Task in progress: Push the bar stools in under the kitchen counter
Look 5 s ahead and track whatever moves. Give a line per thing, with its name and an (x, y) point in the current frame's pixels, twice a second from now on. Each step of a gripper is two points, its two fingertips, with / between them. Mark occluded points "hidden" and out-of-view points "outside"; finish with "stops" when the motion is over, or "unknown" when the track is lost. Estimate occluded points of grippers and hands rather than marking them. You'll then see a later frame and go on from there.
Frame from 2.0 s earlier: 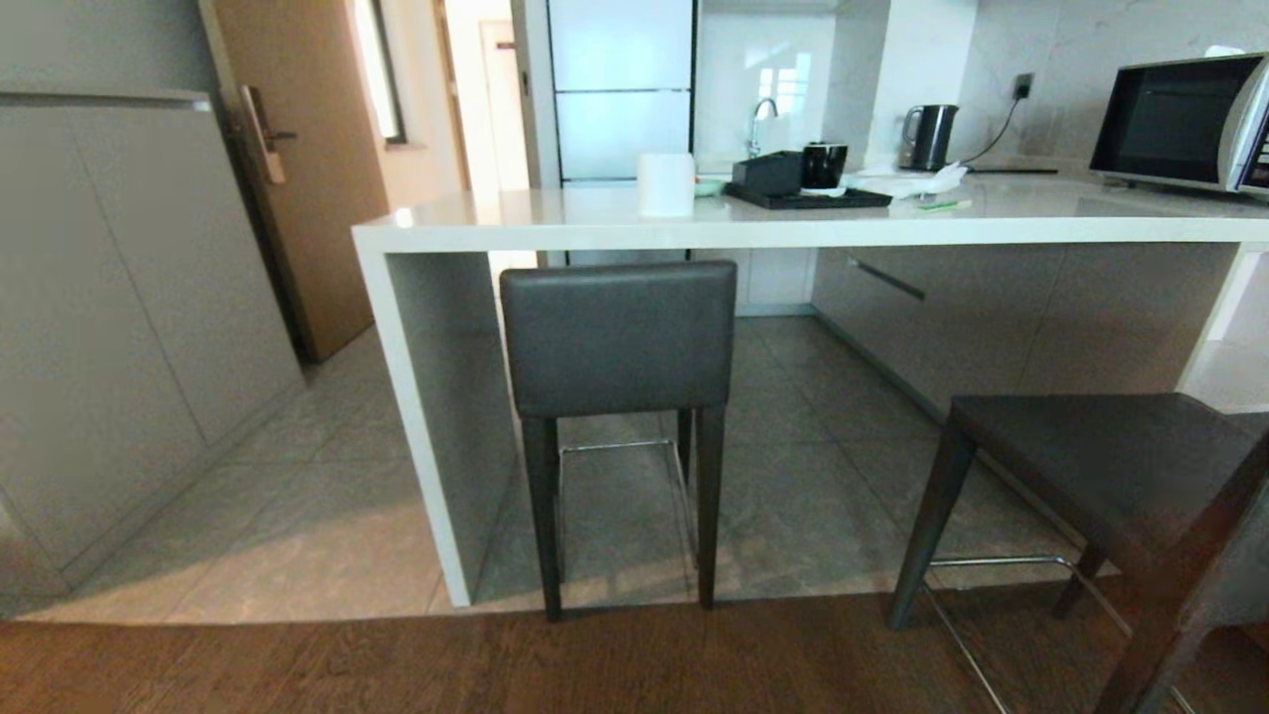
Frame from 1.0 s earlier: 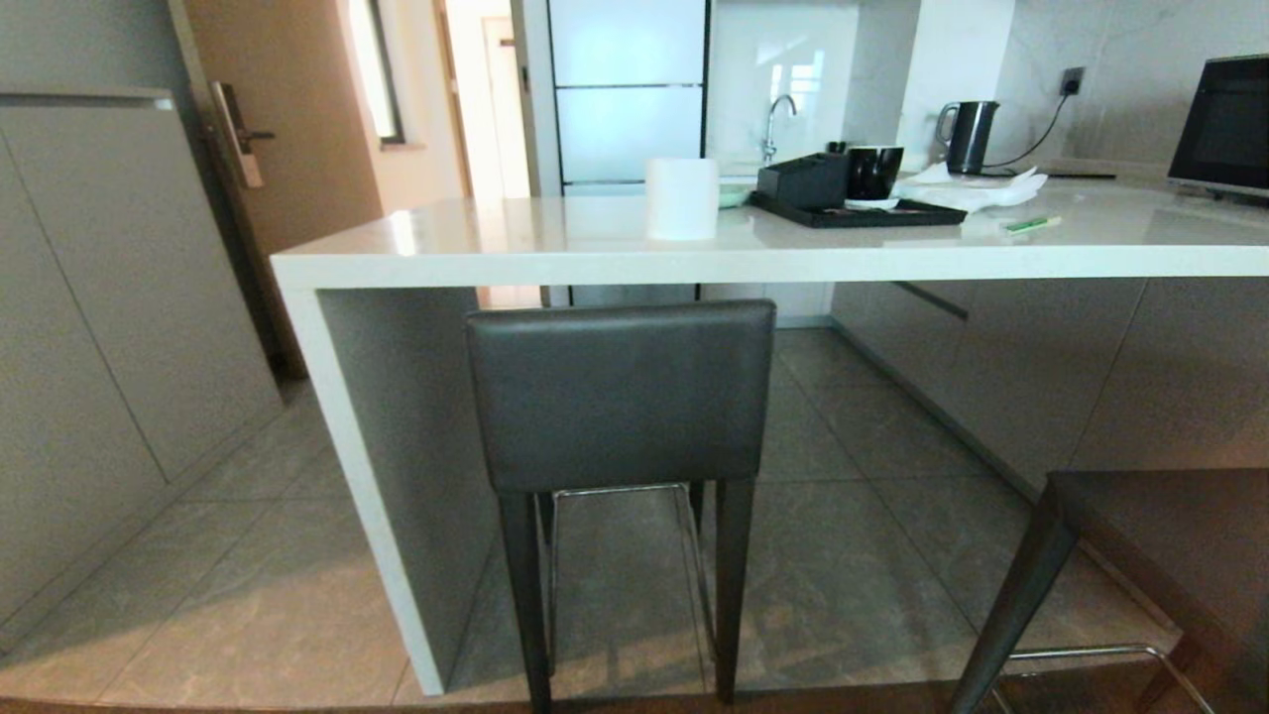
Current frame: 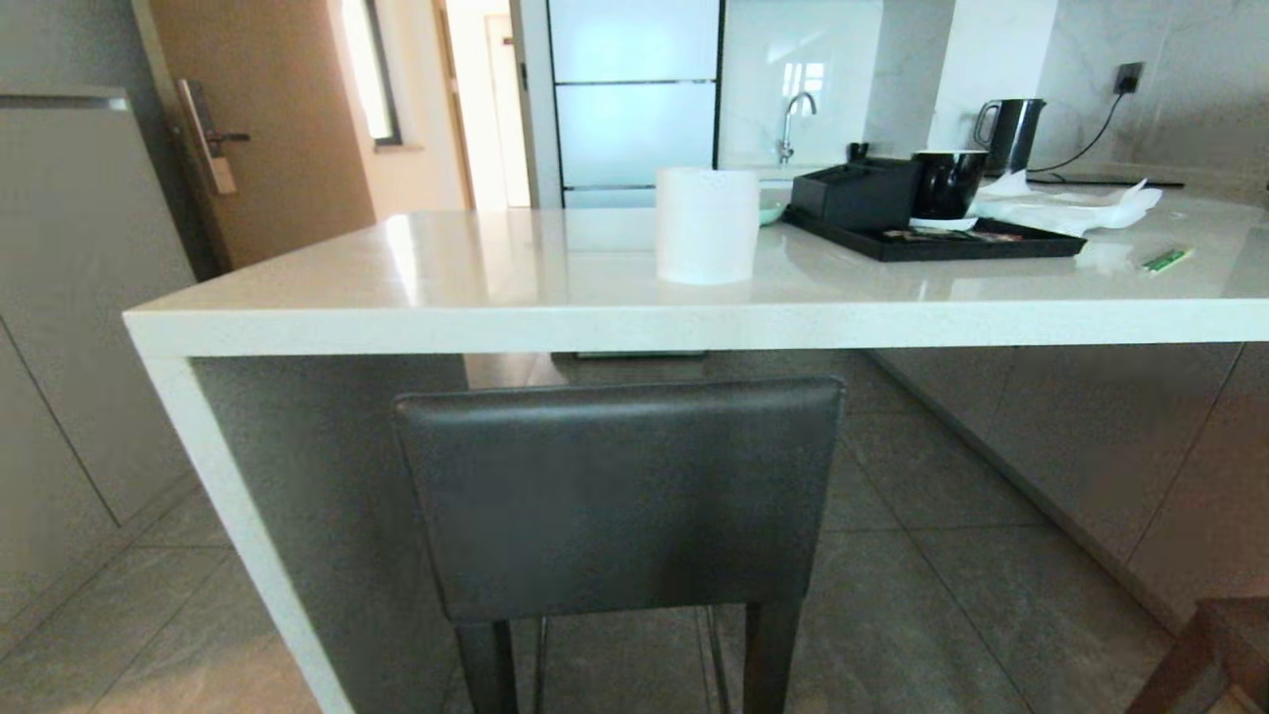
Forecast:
robot's left gripper: outside outside outside outside outside outside (223, 529)/(295, 603) (278, 542)/(303, 622) (314, 529)/(328, 601) (355, 504)/(377, 561) (387, 507)/(412, 555)
robot's right gripper: outside outside outside outside outside outside (1195, 611)/(1196, 608) (1021, 570)/(1022, 567) (940, 518)/(941, 516) (896, 504)/(897, 502) (857, 518)/(858, 516)

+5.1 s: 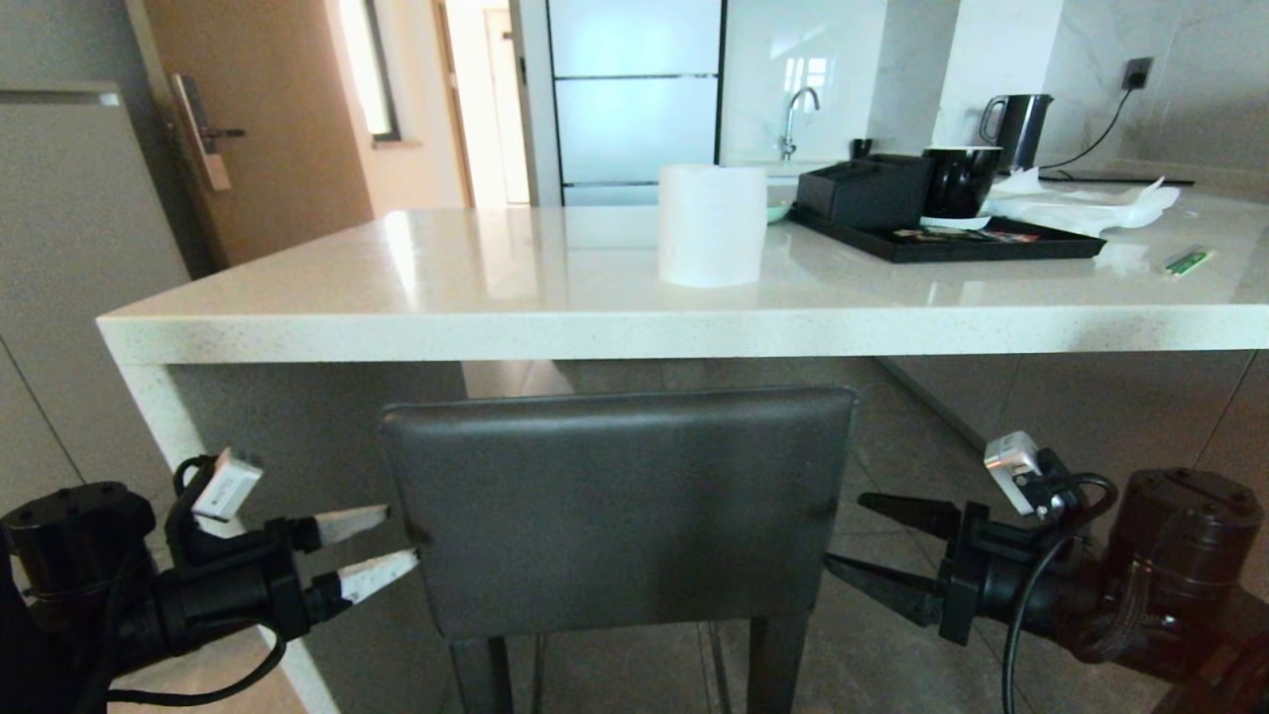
dark grey leather bar stool: (623, 551) (623, 551) (623, 551) (618, 550) (623, 532) (625, 518) (625, 518) (633, 522) (669, 544) (668, 561) (656, 561)
robot's left gripper: (389, 501)/(416, 547) (404, 499)/(429, 548) (422, 493)/(451, 546) (424, 495)/(457, 553) (424, 493)/(456, 554) (419, 466)/(455, 520) (440, 413)/(472, 454) (472, 428)/(483, 477) (497, 472)/(483, 542) (484, 545)/(457, 645) (456, 493)/(464, 564)
robot's right gripper: (849, 517)/(850, 515) (819, 499)/(820, 497) (782, 496)/(783, 494) (765, 502)/(766, 500) (767, 506)/(768, 504) (771, 514)/(772, 511) (776, 512)/(777, 510) (774, 523)/(775, 521) (771, 528)/(772, 525) (772, 533)/(773, 531) (773, 545)/(774, 542)

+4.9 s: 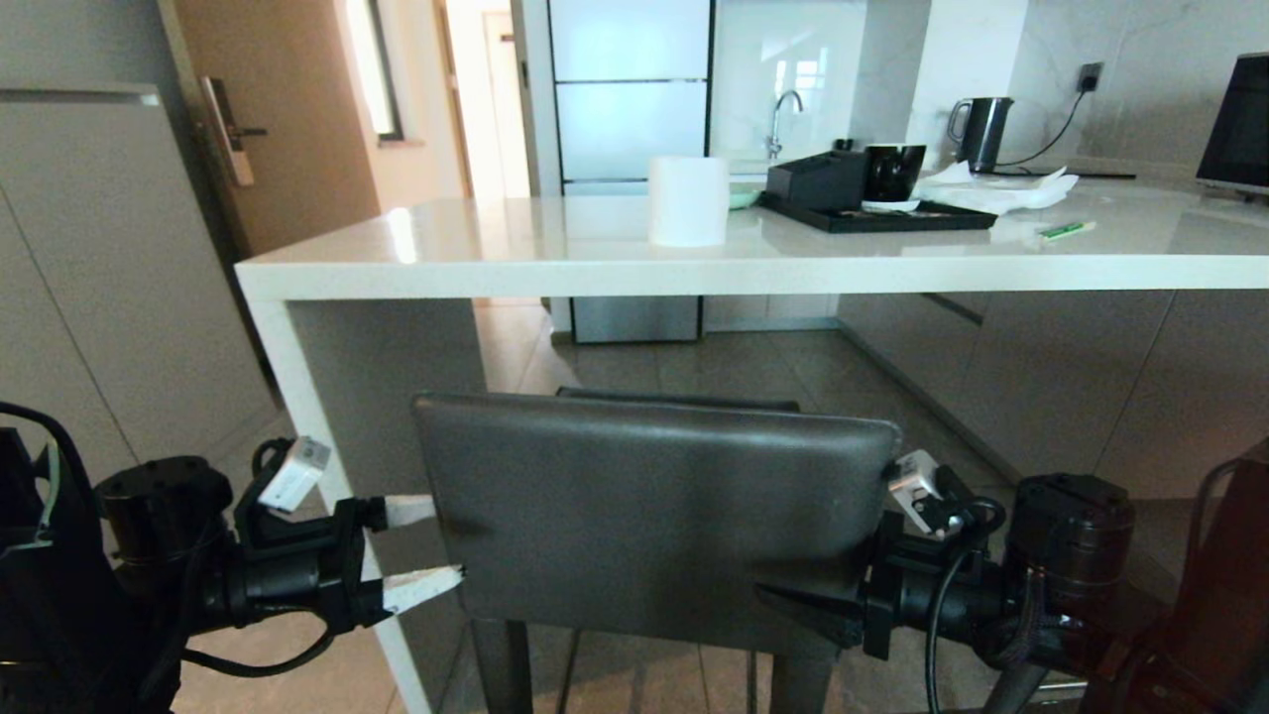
dark grey leather bar stool: (656, 561) (656, 561) (656, 561) (656, 562) (653, 566) (653, 568) (646, 571) (644, 574) (642, 577) (636, 573) (632, 571)
robot's left gripper: (457, 494)/(464, 566) (456, 492)/(468, 561) (447, 474)/(463, 535) (482, 476)/(493, 551) (473, 489)/(484, 567) (482, 512)/(490, 602) (481, 514)/(489, 605) (480, 519)/(487, 612) (478, 519)/(485, 611) (472, 520)/(479, 614) (463, 496)/(475, 582)

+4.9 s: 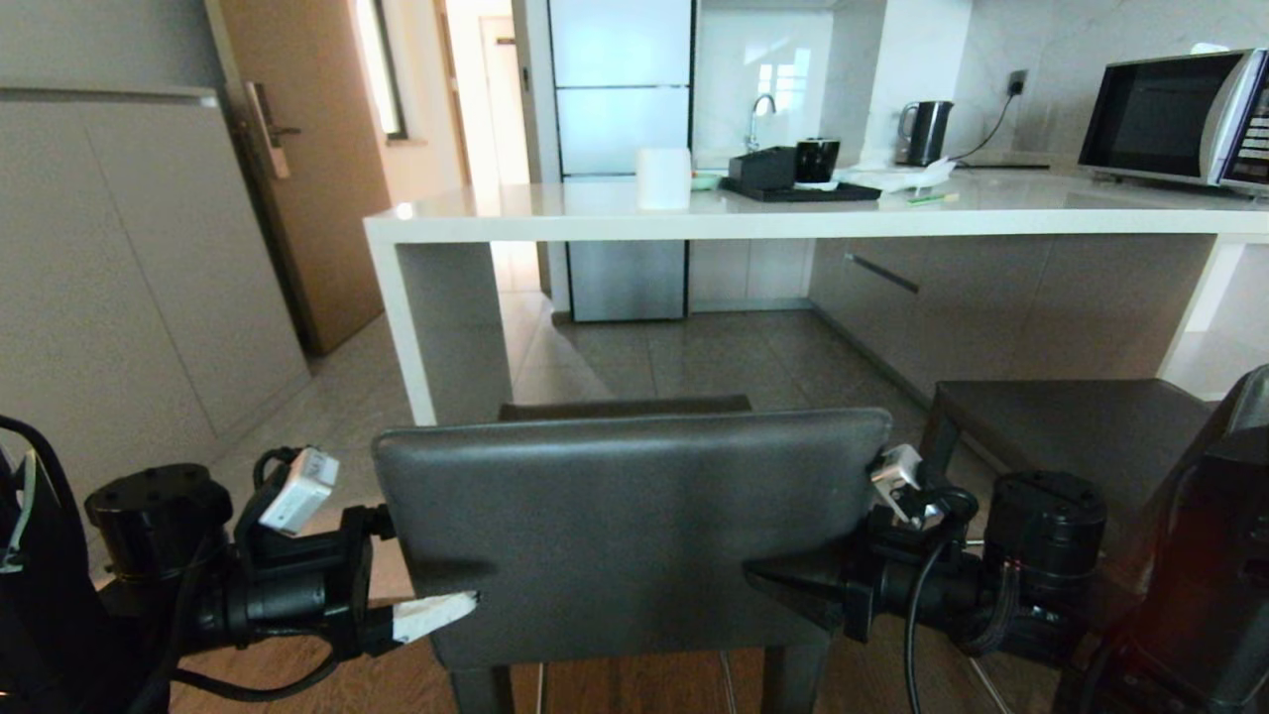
robot's left gripper: (464, 500)/(475, 588) (437, 499)/(453, 578) (361, 527)/(384, 595) (300, 510)/(318, 597) (211, 439)/(155, 563) outside outside outside outside outside outside
robot's right gripper: (765, 532)/(766, 530) (774, 534)/(775, 531) (834, 539)/(835, 536) (920, 556)/(921, 553) (1080, 532)/(1079, 528) outside outside outside outside outside outside

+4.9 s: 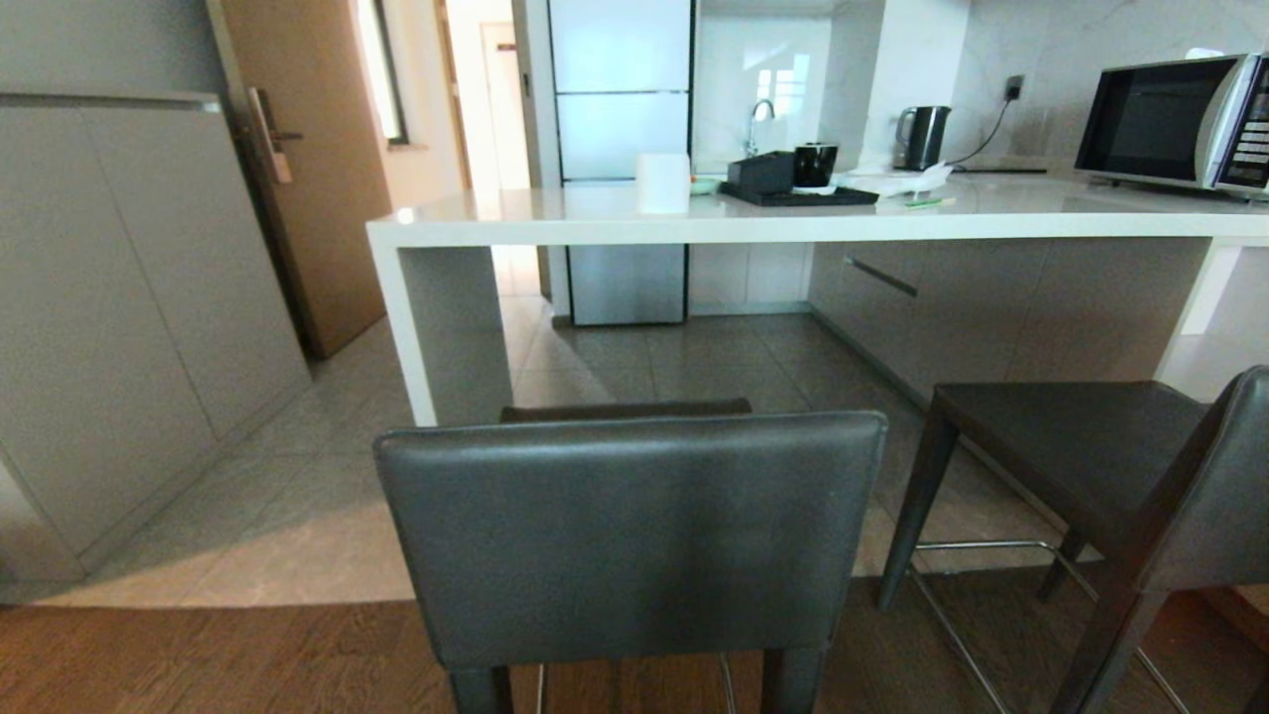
dark grey leather bar stool: (632, 573) (632, 573) (632, 573) (632, 573) (632, 573) (632, 573) (632, 573) (632, 573) (632, 561) (632, 538) (592, 538)

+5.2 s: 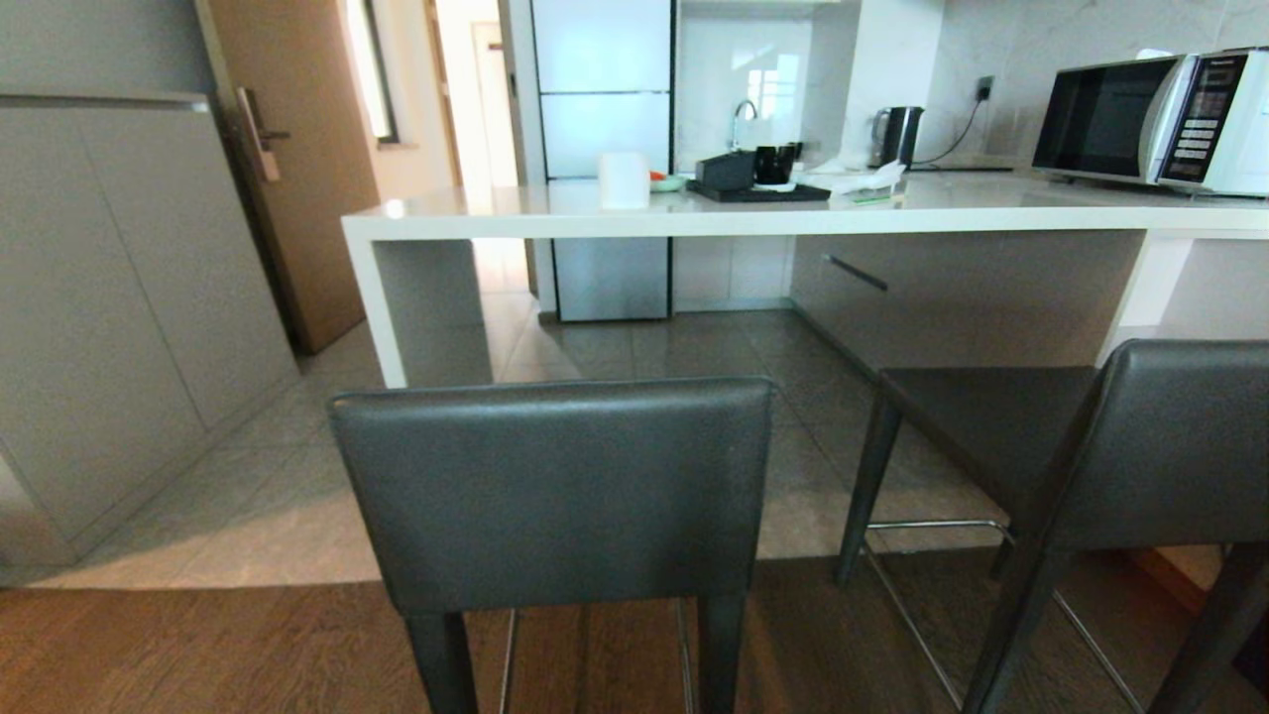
dark grey leather bar stool: (563, 539) (464, 539) (385, 539) (323, 537) (268, 534) (219, 531) (175, 530) (167, 531) stops
robot's left gripper: outside outside outside outside outside outside outside outside outside (118, 486)/(123, 486) (368, 372)/(371, 372)
robot's right gripper: outside outside outside outside outside outside outside outside outside outside (1068, 388)/(1072, 388)

